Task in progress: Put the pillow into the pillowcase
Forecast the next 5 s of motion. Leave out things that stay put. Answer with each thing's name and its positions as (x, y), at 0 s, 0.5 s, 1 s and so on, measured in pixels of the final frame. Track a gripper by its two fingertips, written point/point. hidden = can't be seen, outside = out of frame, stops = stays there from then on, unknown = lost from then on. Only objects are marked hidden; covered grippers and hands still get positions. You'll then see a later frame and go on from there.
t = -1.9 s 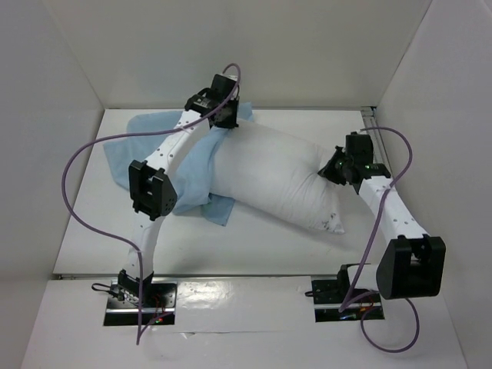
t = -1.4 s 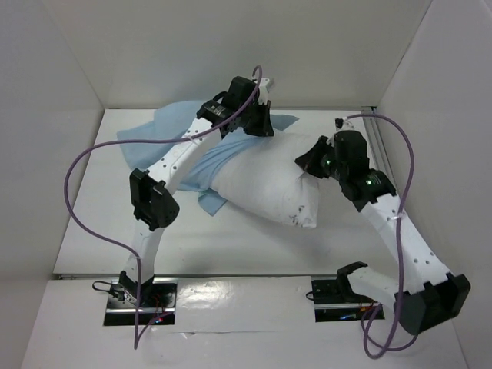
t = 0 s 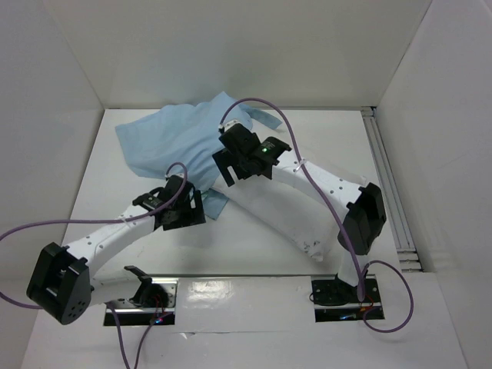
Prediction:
white pillow: (278, 197) (278, 197) (277, 196) (279, 179) (278, 170) (268, 179) (263, 183) (263, 183) (261, 182) (257, 181) (253, 182)
light blue pillowcase: (188, 143) (188, 143) (188, 143) (186, 167) (182, 186) (172, 193) (161, 196) (161, 196) (160, 194) (158, 191) (177, 166)
robot's left gripper: (180, 225)/(203, 220) (196, 211)/(214, 204) (213, 199)/(213, 199) (269, 165)/(269, 165) (255, 215)/(262, 216) (216, 144)/(227, 146) (199, 130)/(218, 127) (203, 135)/(215, 134) (208, 135)/(208, 135) (215, 123)/(215, 123) (261, 138)/(261, 138)
robot's right gripper: (231, 177)/(256, 163) (234, 172)/(259, 159) (253, 172)/(253, 172) (277, 111)/(277, 111) (255, 166)/(255, 166) (241, 177)/(241, 177) (254, 161)/(282, 161) (322, 158)/(346, 171) (311, 172)/(311, 172) (310, 177)/(310, 177) (290, 168)/(290, 168)

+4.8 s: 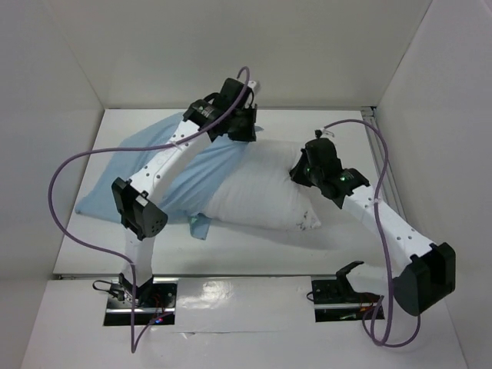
white pillow: (252, 183) (255, 181) (249, 178) (250, 177) (210, 190) (192, 196) (190, 196) (197, 194) (214, 189) (232, 184) (242, 181)
light blue pillowcase: (171, 171) (188, 158) (172, 139) (168, 135) (179, 125) (183, 121) (183, 121) (204, 127) (249, 139) (295, 152) (323, 160)
robot's left gripper: (256, 139)/(256, 139) (266, 135)/(266, 135) (258, 140)/(279, 140) (233, 130)/(250, 130) (218, 154)/(237, 155) (197, 180)/(223, 184) (207, 178)/(207, 178) (203, 160)/(203, 160) (189, 126)/(189, 126) (237, 162)/(237, 162) (190, 133)/(215, 130)
robot's right gripper: (291, 173)/(291, 173) (288, 172)/(288, 172) (268, 201)/(292, 200) (316, 152)/(316, 152) (267, 190)/(267, 190) (258, 173)/(280, 177) (237, 163)/(255, 167) (231, 151)/(231, 151) (238, 152)/(238, 152) (263, 202)/(274, 200) (268, 160)/(293, 161)

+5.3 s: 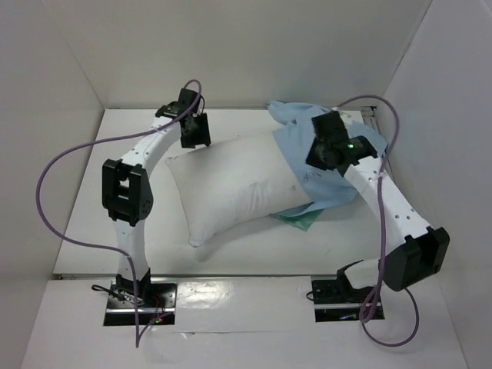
white pillow: (242, 181) (252, 205) (272, 205) (274, 203) (275, 201) (276, 199) (278, 191) (282, 155) (298, 138) (290, 168) (272, 214)
light blue pillowcase: (323, 160) (304, 144) (252, 133) (249, 129) (248, 125) (247, 123) (239, 124) (221, 136) (212, 121) (206, 135) (201, 163)
robot's left gripper: (195, 147)/(208, 145) (211, 191)/(221, 192) (180, 183)/(204, 176) (181, 206)/(202, 199) (202, 202)/(223, 197) (207, 183)/(226, 179) (230, 168)/(230, 168) (240, 176)/(240, 176) (262, 138)/(262, 138) (240, 218)/(242, 218) (218, 181)/(223, 181)
robot's right gripper: (312, 162)/(313, 162) (304, 156)/(321, 162) (246, 126)/(274, 124) (246, 184)/(246, 184) (251, 161)/(251, 161) (252, 163)/(252, 163) (259, 144)/(259, 144) (260, 132)/(260, 132) (266, 94)/(266, 94) (248, 179)/(248, 179) (229, 172)/(256, 167)

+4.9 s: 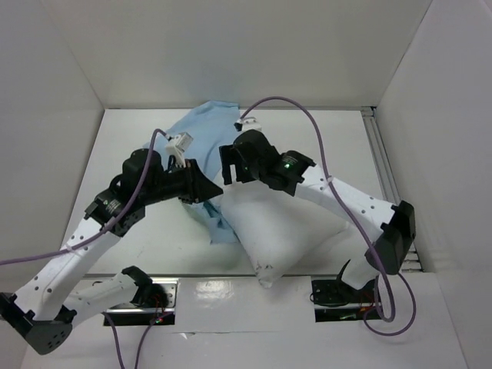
white pillow: (273, 215) (267, 211) (260, 207) (254, 203) (246, 183) (247, 182) (261, 144) (263, 166) (261, 182) (245, 181) (248, 181)
light blue pillowcase: (201, 161) (200, 168) (198, 172) (195, 167) (193, 152) (211, 131) (251, 76) (248, 116) (238, 152) (205, 178) (172, 203)
robot's left gripper: (220, 189)/(223, 190) (204, 166)/(227, 168) (207, 156)/(220, 159) (226, 157)/(226, 157) (263, 132)/(263, 132) (274, 165)/(274, 165) (279, 150)/(279, 150) (271, 177)/(271, 177) (282, 149)/(282, 149) (268, 158)/(268, 158) (272, 153)/(272, 153)
robot's right gripper: (223, 173)/(249, 168) (290, 188)/(318, 199) (306, 214)/(326, 236) (290, 228)/(300, 239) (277, 149)/(277, 149) (266, 201)/(266, 201) (280, 163)/(280, 163) (277, 185)/(277, 185) (276, 159)/(276, 159) (261, 162)/(261, 162) (274, 138)/(274, 138)

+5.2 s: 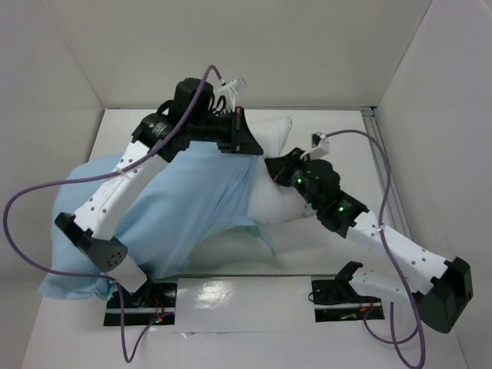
white pillow: (250, 181) (255, 196) (260, 185) (225, 198) (228, 200) (203, 211) (165, 211) (164, 207) (175, 197) (219, 174) (248, 161)
light blue pillowcase: (158, 214) (177, 205) (188, 182) (160, 163) (159, 162) (154, 156) (167, 144) (168, 142) (168, 133) (241, 136) (295, 147)
robot's left gripper: (264, 151)/(264, 151) (263, 162)/(263, 162) (275, 150)/(275, 150) (232, 166)/(250, 171) (228, 154)/(247, 159) (212, 177)/(231, 181) (184, 213)/(210, 216) (186, 216)/(186, 216) (194, 191)/(194, 191) (211, 154)/(211, 154) (233, 166)/(233, 166)
robot's right gripper: (265, 160)/(265, 160) (269, 179)/(269, 179) (280, 169)/(280, 169) (239, 199)/(254, 200) (280, 171)/(296, 179) (245, 210)/(245, 210) (245, 189)/(266, 191) (226, 187)/(247, 185) (223, 185)/(223, 185) (235, 187)/(235, 187) (237, 208)/(237, 208)

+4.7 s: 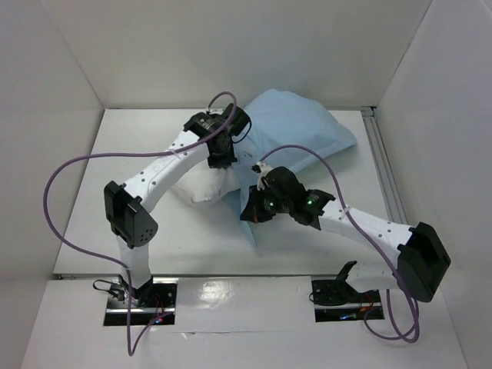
white pillow: (242, 161) (252, 160) (248, 175) (251, 178) (257, 177) (260, 176) (262, 175) (265, 173) (267, 172) stops
light blue pillowcase: (288, 142) (300, 150) (305, 160) (287, 152) (261, 138) (254, 134) stops
robot's left gripper: (222, 166)/(222, 166) (230, 166)/(230, 166) (209, 148)/(229, 147) (195, 160)/(211, 156) (199, 190)/(221, 188) (173, 206)/(194, 197) (189, 208)/(210, 201) (192, 189)/(214, 184) (191, 181)/(213, 176) (216, 182)/(224, 180) (190, 195)/(210, 187)
robot's right gripper: (240, 217)/(240, 217) (222, 224)/(222, 224) (249, 215)/(271, 210) (292, 197)/(292, 197) (290, 147)/(316, 153) (214, 195)/(242, 188) (244, 184)/(244, 184) (247, 175)/(247, 175) (249, 175)/(249, 175) (252, 172)/(252, 172) (252, 170)/(252, 170)

